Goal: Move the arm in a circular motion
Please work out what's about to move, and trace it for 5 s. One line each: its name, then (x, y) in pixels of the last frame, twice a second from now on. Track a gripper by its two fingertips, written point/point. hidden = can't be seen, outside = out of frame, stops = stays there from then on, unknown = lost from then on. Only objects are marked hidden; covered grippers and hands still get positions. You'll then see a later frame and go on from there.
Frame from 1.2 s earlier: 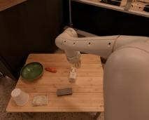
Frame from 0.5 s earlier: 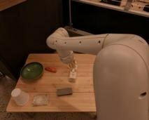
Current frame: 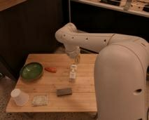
robot's right gripper: (77, 62)/(77, 62) (82, 59)/(83, 59) (97, 64)/(98, 64) (104, 79)/(105, 79) (92, 84)/(93, 84) (78, 89)/(79, 89) (69, 83)/(69, 83) (74, 75)/(75, 74) (70, 70)/(71, 70) (73, 66)/(74, 65) (71, 66)/(74, 64)

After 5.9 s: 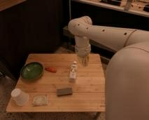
robot's right gripper: (84, 66)/(85, 66) (88, 72)/(89, 72) (82, 76)/(83, 75) (73, 75)/(73, 74) (66, 71)/(66, 71) (64, 69)/(66, 67) (71, 72)/(79, 65) (78, 75)/(81, 71) (67, 78)/(69, 75) (67, 76)/(74, 69) (73, 67)/(74, 66)

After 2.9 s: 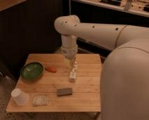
robot's right gripper: (68, 71)/(76, 65) (78, 74)/(82, 70) (69, 77)/(70, 76) (67, 78)/(73, 71) (72, 68)/(74, 66) (72, 73)/(76, 69) (76, 75)/(77, 73) (68, 74)/(70, 70) (75, 67)/(77, 64) (94, 61)/(95, 60) (111, 69)/(112, 69)

